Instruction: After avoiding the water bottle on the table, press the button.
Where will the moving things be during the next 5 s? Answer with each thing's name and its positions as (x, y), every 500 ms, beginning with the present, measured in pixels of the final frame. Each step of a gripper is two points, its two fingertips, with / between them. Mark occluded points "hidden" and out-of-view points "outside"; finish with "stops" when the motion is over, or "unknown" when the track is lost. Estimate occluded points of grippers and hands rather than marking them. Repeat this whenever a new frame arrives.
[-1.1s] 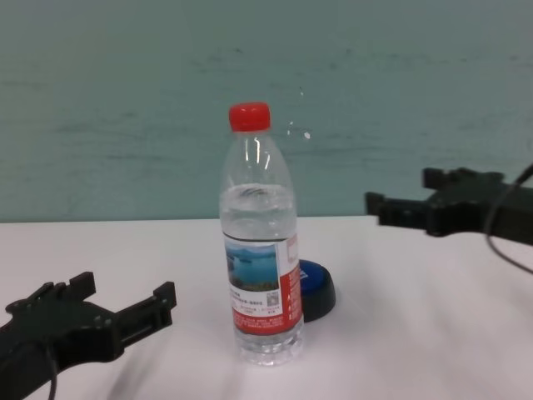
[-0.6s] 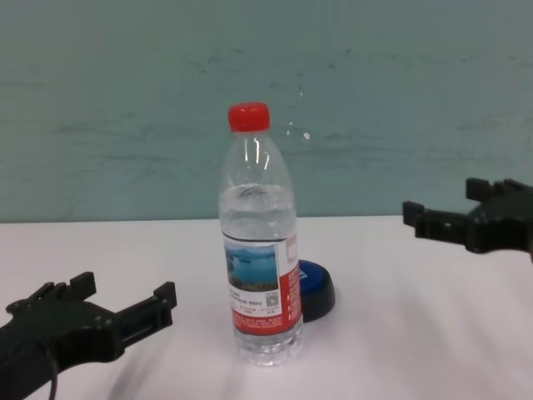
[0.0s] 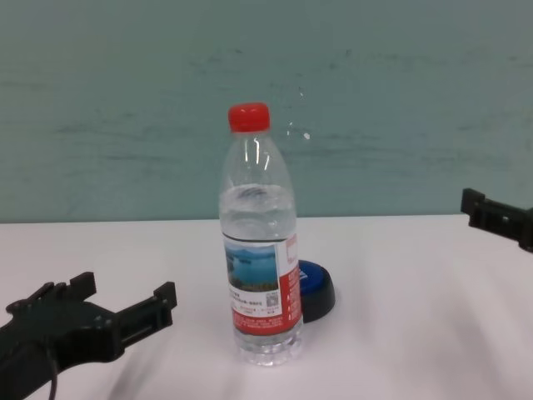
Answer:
robot's right gripper: (450, 192)/(521, 182) (440, 215)/(511, 206) (429, 241)/(498, 233) (433, 252)/(500, 247) (432, 256)/(499, 252) (431, 256)/(498, 253) (432, 256)/(498, 252) (432, 262)/(498, 257) (435, 273)/(501, 268) (437, 277)/(503, 272) (437, 278)/(503, 272)

